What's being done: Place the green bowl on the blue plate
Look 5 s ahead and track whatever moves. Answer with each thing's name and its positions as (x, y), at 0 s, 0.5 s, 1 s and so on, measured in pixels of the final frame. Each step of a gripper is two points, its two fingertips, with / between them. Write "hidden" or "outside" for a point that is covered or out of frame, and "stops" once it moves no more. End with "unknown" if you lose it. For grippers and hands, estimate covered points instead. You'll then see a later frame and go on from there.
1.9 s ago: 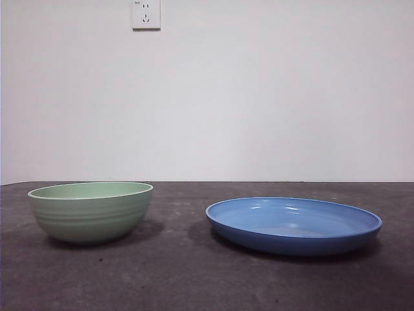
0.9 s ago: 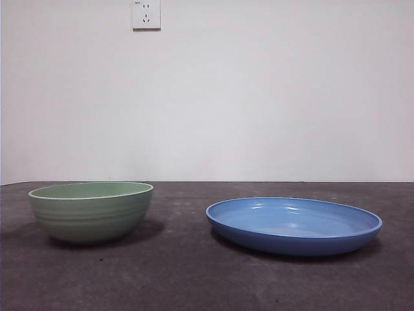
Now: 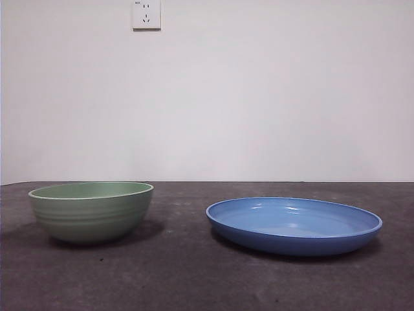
green bowl: (91, 212) (91, 212) (91, 212) (91, 212) (91, 212) (95, 197) (190, 160) (270, 178) (287, 196) (288, 205) (289, 206)
left gripper: outside outside (8, 106)/(71, 63) (6, 182)/(75, 156) (21, 217)/(70, 203) (39, 194)/(60, 190) (143, 158)/(151, 155) (221, 177)/(229, 173) (230, 182)/(258, 174) (222, 175)/(278, 160) (170, 94)/(228, 75)

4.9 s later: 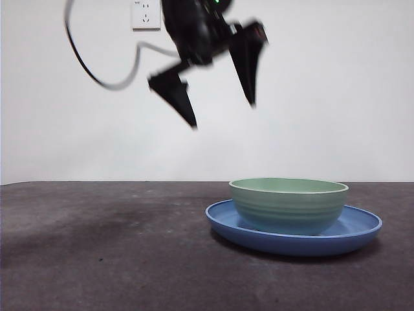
green bowl: (289, 206) (289, 206) (289, 206) (289, 206) (288, 206) (287, 206) (287, 206) (280, 202) (232, 170) (181, 191) (171, 211)
blue plate: (294, 226) (294, 226) (294, 226) (294, 226) (294, 226) (294, 226) (294, 226) (288, 222) (237, 190) (184, 213) (175, 233)
left gripper: (195, 128)/(254, 106) (107, 11)/(165, 0) outside outside outside outside outside outside outside outside outside
right gripper: outside outside outside (378, 122)/(413, 137) (356, 201)/(407, 218) (345, 216)/(383, 227) (352, 226)/(367, 230) (346, 213)/(355, 216) (298, 186)/(306, 188) (254, 209)/(262, 211) (256, 196)/(279, 207)

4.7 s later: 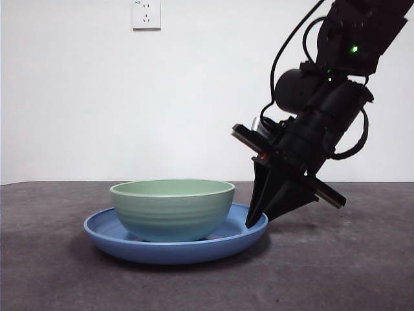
right gripper: (248, 227)/(256, 229) (261, 177)/(293, 193) outside outside outside outside outside outside outside outside outside

